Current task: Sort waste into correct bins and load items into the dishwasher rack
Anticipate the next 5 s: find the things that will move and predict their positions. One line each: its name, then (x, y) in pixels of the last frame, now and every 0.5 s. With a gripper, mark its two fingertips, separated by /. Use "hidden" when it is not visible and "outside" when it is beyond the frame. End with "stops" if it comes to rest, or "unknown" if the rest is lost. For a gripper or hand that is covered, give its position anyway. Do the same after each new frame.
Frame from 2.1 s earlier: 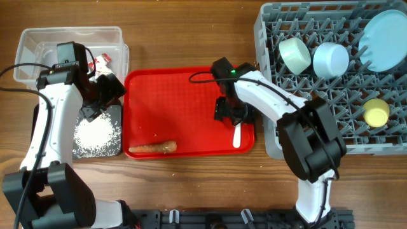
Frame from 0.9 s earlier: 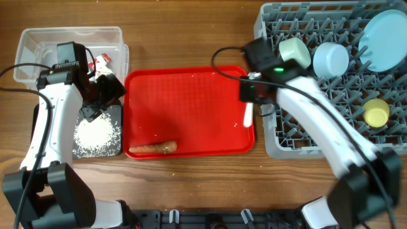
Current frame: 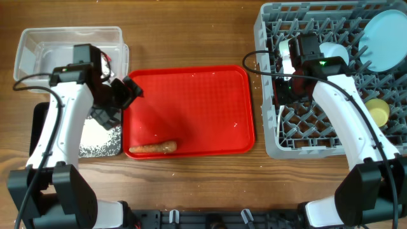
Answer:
orange carrot: (154, 148) (154, 148) (154, 146) (156, 142) (143, 136) (108, 130) (74, 123) stops
robot's left gripper: (120, 120)/(142, 97) (151, 153)/(165, 125) (152, 154)/(164, 127) (154, 143)/(158, 134) (155, 135)/(156, 133) (114, 107)/(116, 105) (71, 123)/(71, 121) (74, 129)/(76, 119) (80, 95)/(97, 74) (115, 129)/(147, 120) (113, 123)/(148, 120)
robot's right gripper: (278, 97)/(292, 95) (278, 93)/(293, 91) (278, 93)/(293, 91) (278, 94)/(293, 92) (278, 94)/(293, 92) (278, 95)/(293, 93) (278, 95)/(293, 93) (278, 95)/(293, 93) (256, 72)/(281, 69) (269, 92)/(300, 94) (292, 120)/(329, 117)

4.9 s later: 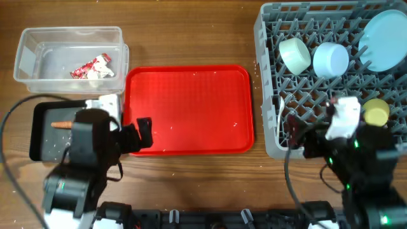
robot's left gripper: (116, 124)/(150, 121) (112, 124)/(146, 121) (112, 125)/(146, 122) (112, 125)/(146, 122) (112, 125)/(146, 122) (112, 125)/(146, 122) (102, 129)/(137, 125) (108, 119)/(140, 118) stops
robot's right gripper: (289, 116)/(326, 113) (291, 121)/(328, 119) (292, 127)/(331, 120) (281, 120)/(316, 114) stops

